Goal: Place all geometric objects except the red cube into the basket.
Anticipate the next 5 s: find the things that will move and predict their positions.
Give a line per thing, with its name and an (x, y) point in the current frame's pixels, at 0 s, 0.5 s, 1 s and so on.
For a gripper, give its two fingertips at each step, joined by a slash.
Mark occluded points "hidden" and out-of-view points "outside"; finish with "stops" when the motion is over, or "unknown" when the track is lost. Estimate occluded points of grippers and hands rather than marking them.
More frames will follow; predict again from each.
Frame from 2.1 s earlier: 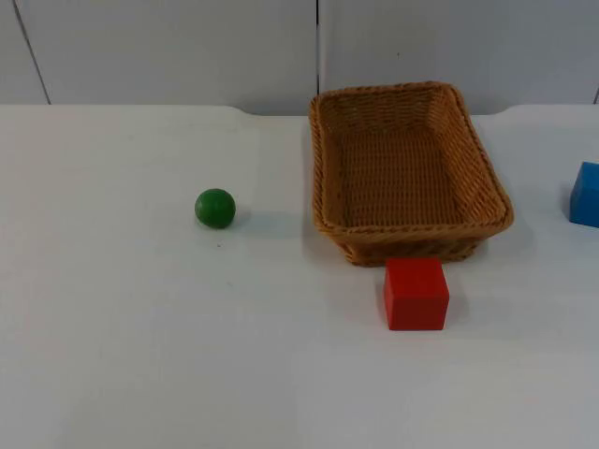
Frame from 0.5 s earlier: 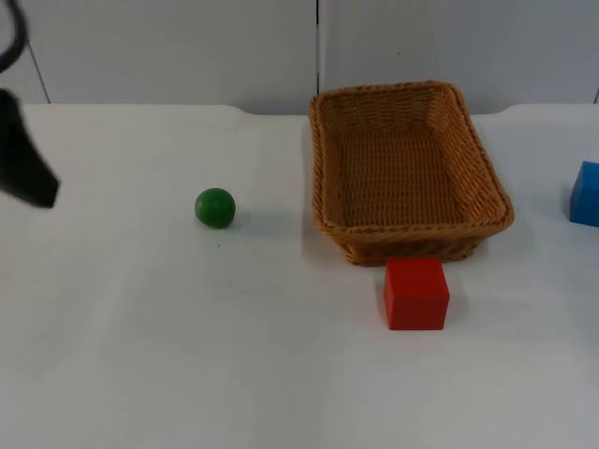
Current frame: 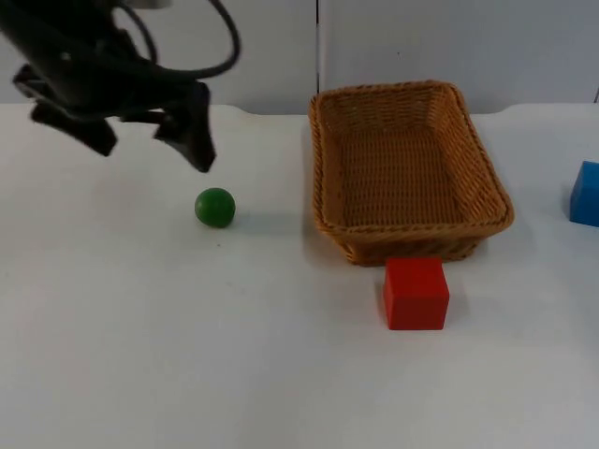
green ball: (215, 208) (215, 208) (214, 211) (195, 140) (270, 99) (366, 132) (384, 175) (393, 183) (391, 183) (363, 185) (356, 186)
robot's left gripper: (120, 152)/(195, 164) (191, 183)/(255, 196) (197, 218)/(239, 229) (181, 153)/(215, 162) (236, 101)/(271, 112) (366, 147)/(396, 164) (361, 175)/(408, 201) (326, 113)/(396, 141) (166, 117)/(246, 137) outside/(38, 204) outside

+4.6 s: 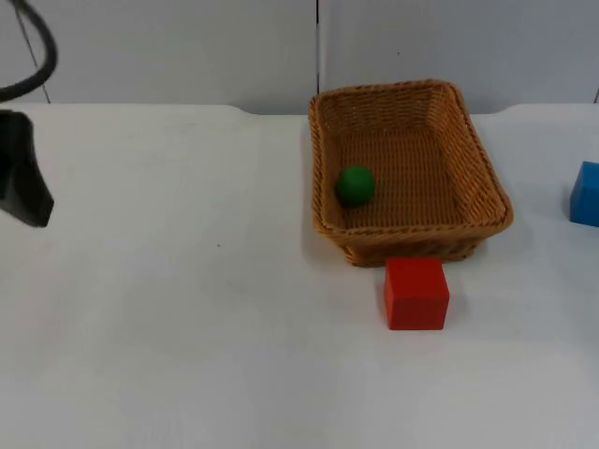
blue cube: (597, 195) (597, 195) (597, 195) (597, 195) (597, 195) hidden (560, 52) (504, 82) (435, 118) (393, 140) (393, 140)
robot's left gripper: outside/(24, 213) outside outside outside outside outside outside outside outside outside outside
robot's right gripper: outside outside outside (577, 152)/outside (571, 183)/outside outside (566, 48)/outside (382, 55)/(416, 47) (366, 129)/(397, 120) (371, 11)/outside outside

